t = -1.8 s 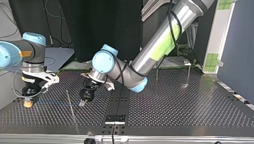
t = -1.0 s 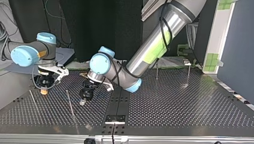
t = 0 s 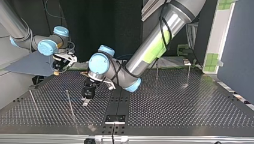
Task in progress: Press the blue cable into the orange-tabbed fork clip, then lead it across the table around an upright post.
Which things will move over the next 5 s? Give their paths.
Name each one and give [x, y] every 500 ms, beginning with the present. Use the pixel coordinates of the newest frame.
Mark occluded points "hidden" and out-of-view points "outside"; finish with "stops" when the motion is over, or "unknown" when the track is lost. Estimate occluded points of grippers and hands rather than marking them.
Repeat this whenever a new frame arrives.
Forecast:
blue cable: [88, 95] [87, 96] [87, 97] [89, 96] [89, 95] [89, 95] [87, 95] [84, 93] [82, 89] [81, 87] [81, 86]
robot's left gripper: [84, 103] [85, 102] [87, 101] [91, 100] [92, 98] [92, 98] [89, 99] [86, 94] [77, 89] [71, 86] [72, 85]
robot's right gripper: [58, 71] [65, 59] [71, 52] [70, 57] [69, 59] [72, 53] [77, 45] [79, 43] stops

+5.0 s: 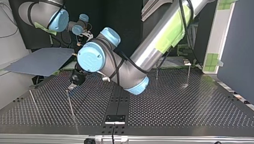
robot's left gripper: [72, 85] [76, 84] [79, 85] [78, 87] [78, 86] [76, 84] [71, 81] [77, 81] [74, 85] [84, 94] [78, 109]

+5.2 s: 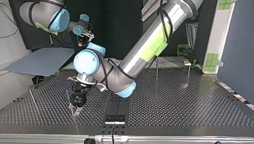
robot's left gripper: [74, 112] [79, 115] [84, 111] [83, 103] [82, 97] [83, 94] [79, 89] [74, 87] [75, 87] [79, 89] [84, 91]

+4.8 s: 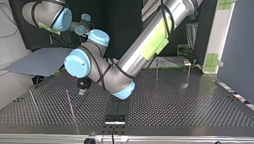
robot's left gripper: [82, 90] [85, 91] [79, 86] [80, 90] [81, 93] [83, 94] [89, 87] [94, 79] [101, 74] [105, 68] [110, 63]

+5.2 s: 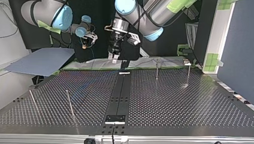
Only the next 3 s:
robot's left gripper: [112, 61] [116, 55] [124, 51] [133, 46] [136, 44] stops

